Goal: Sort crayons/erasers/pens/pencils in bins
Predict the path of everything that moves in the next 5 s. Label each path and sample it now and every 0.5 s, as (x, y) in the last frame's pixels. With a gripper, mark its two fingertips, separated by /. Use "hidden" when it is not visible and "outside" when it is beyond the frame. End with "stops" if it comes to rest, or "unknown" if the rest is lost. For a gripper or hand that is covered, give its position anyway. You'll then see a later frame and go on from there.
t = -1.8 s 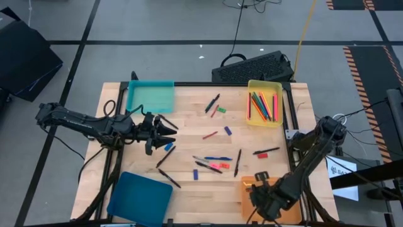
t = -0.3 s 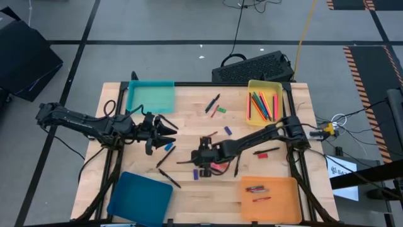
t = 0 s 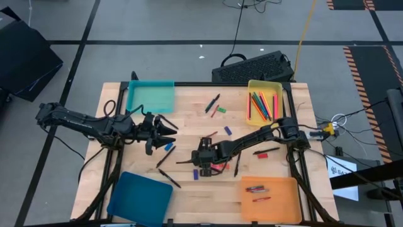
robot's left gripper: (177, 133)/(176, 140) (177, 133)/(176, 140) (177, 133)/(176, 140) (177, 133)/(176, 140) (177, 132)/(176, 139) (177, 131)/(176, 137) (173, 126)/(170, 133) (173, 128)/(170, 136) (172, 118)/(171, 126) (172, 116)/(171, 124) (171, 114)/(171, 121)
robot's right gripper: (198, 160)/(198, 154) (198, 157)/(198, 155) (197, 159)/(198, 158) (248, 187)/(248, 186) (258, 195)/(257, 194) (236, 179)/(234, 171) (207, 143)/(205, 136) (209, 137)/(208, 133) (210, 140)/(210, 139) (224, 157)/(223, 156) (259, 198)/(258, 196)

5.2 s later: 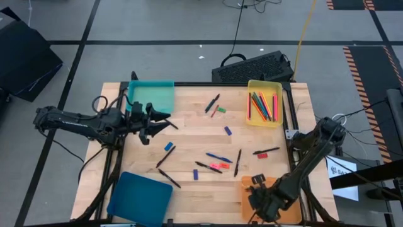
robot's left gripper: (171, 115)/(170, 123) (171, 120)/(169, 128) (170, 127)/(167, 136) (167, 121)/(165, 131) (166, 112)/(166, 121) (166, 113)/(166, 121) (167, 113)/(166, 121) (167, 115)/(166, 124) (166, 113)/(166, 122) stops
robot's right gripper: (258, 201)/(257, 199) (246, 196)/(244, 188) (194, 139)/(197, 130) (193, 114)/(200, 111) (206, 108)/(214, 109) (209, 112)/(217, 112) (205, 112)/(210, 106) (214, 116)/(217, 112) (216, 117)/(216, 116) (207, 127)/(208, 126) (237, 183)/(236, 182)

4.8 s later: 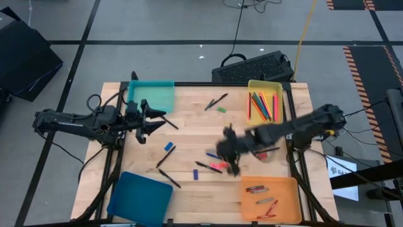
robot's left gripper: (166, 113)/(166, 122) (166, 110)/(165, 115) (186, 138)/(187, 144) (160, 167)/(162, 175) (140, 174)/(141, 183) (150, 170)/(148, 179) (138, 185)/(136, 194) (162, 159)/(162, 168) (163, 152)/(168, 158) (161, 156)/(166, 160) (166, 156)/(167, 156)
robot's right gripper: (218, 157)/(218, 156) (256, 201)/(255, 200) (264, 207)/(262, 200) (246, 176)/(246, 168) (241, 156)/(241, 149) (241, 155)/(240, 147) (241, 157)/(241, 149) (241, 157)/(241, 150) (240, 155)/(240, 148) (233, 145)/(233, 137) (230, 150)/(231, 142)

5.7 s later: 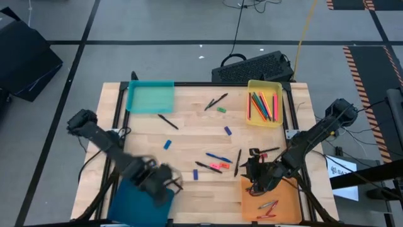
black pen: (171, 180) (171, 180) (171, 180) (171, 180) (172, 180) (176, 174) (185, 157) (185, 154) (184, 157) (182, 158) (178, 158)
robot's left gripper: (163, 185)/(163, 186) (151, 197)/(151, 199) (152, 196)/(148, 206) (171, 172)/(168, 178) (166, 171)/(162, 177) (169, 166)/(167, 170) (174, 147)/(173, 149) (177, 148)/(176, 153) (182, 155)/(181, 160) (179, 157)/(178, 158) (163, 169)/(163, 169)
robot's right gripper: (240, 174)/(240, 167) (218, 185)/(216, 176) (214, 184)/(215, 176) (217, 176)/(217, 168) (219, 168)/(220, 160) (219, 168)/(220, 160) (216, 162)/(217, 154) (215, 159)/(216, 152) (215, 160)/(216, 153) (220, 157)/(220, 149) (224, 152)/(224, 144)

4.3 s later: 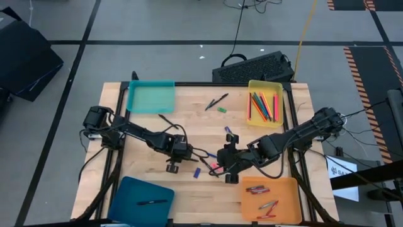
black pen: (184, 158) (178, 158) hidden hidden hidden hidden (142, 190) stops
black pen: (208, 166) (208, 166) (208, 166) hidden hidden hidden (199, 148) (202, 140) (205, 133) (197, 136) (170, 155)
robot's left gripper: (180, 159)/(179, 160) (174, 157)/(174, 158) (137, 193)/(136, 194) (135, 198)/(134, 200) (138, 195)/(136, 203) (154, 186)/(154, 198) (198, 155)/(200, 169) (208, 136)/(209, 149) (210, 136)/(210, 145) (209, 138)/(209, 140) (171, 157)/(171, 159)
robot's right gripper: (217, 163)/(217, 156) (221, 153)/(221, 145) (208, 167)/(208, 160) (203, 166)/(205, 159) (204, 165)/(206, 161) (200, 168)/(200, 167) (196, 146)/(196, 145) (204, 135)/(204, 134) (203, 129)/(203, 128) (203, 130)/(204, 126) (217, 145)/(218, 131)

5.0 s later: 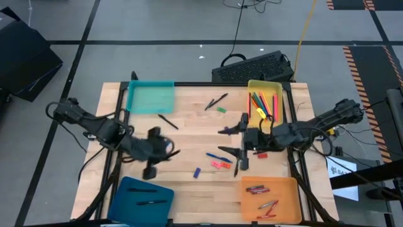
black pen: (170, 155) (153, 171) (143, 186) (145, 200) (146, 214) stops
blue pen: (219, 158) hidden hidden hidden hidden hidden (219, 160) (209, 149) (203, 138) (202, 134) (201, 131)
robot's left gripper: (171, 157)/(171, 159) (139, 173)/(139, 174) (144, 188)/(143, 190) (142, 201)/(140, 205) (138, 195)/(136, 204) (145, 180)/(144, 187) (155, 172)/(155, 180) (169, 152)/(172, 160) (185, 139)/(187, 152) (199, 124)/(200, 135) (203, 128)/(203, 129)
robot's right gripper: (217, 145)/(218, 131) (202, 171)/(203, 157) (196, 176)/(198, 164) (213, 162)/(215, 152) (228, 158)/(235, 153) (220, 158)/(222, 151) (218, 162)/(218, 158) (218, 157)/(218, 156) (201, 133)/(201, 133) stops

